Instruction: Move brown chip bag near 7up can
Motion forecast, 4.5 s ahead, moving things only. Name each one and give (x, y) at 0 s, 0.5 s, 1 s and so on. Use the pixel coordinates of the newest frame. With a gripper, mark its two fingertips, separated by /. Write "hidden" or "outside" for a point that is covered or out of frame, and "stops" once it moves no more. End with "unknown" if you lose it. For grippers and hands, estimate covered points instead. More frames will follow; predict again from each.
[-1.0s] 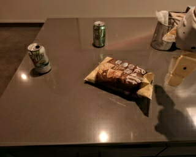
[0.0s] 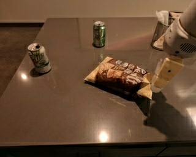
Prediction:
brown chip bag: (121, 78) (121, 78) (121, 78) (120, 77) (119, 77) (108, 76) (96, 74) (84, 73) (73, 70) (67, 71)
robot gripper: (155, 92)/(154, 81) (141, 92)/(142, 81) (132, 94)/(133, 83) (129, 92)/(131, 81) (126, 89)/(129, 80) (116, 85)/(118, 77) (105, 81)/(107, 74) (94, 77)/(96, 72) (81, 75)/(83, 70) (74, 75)/(76, 71)

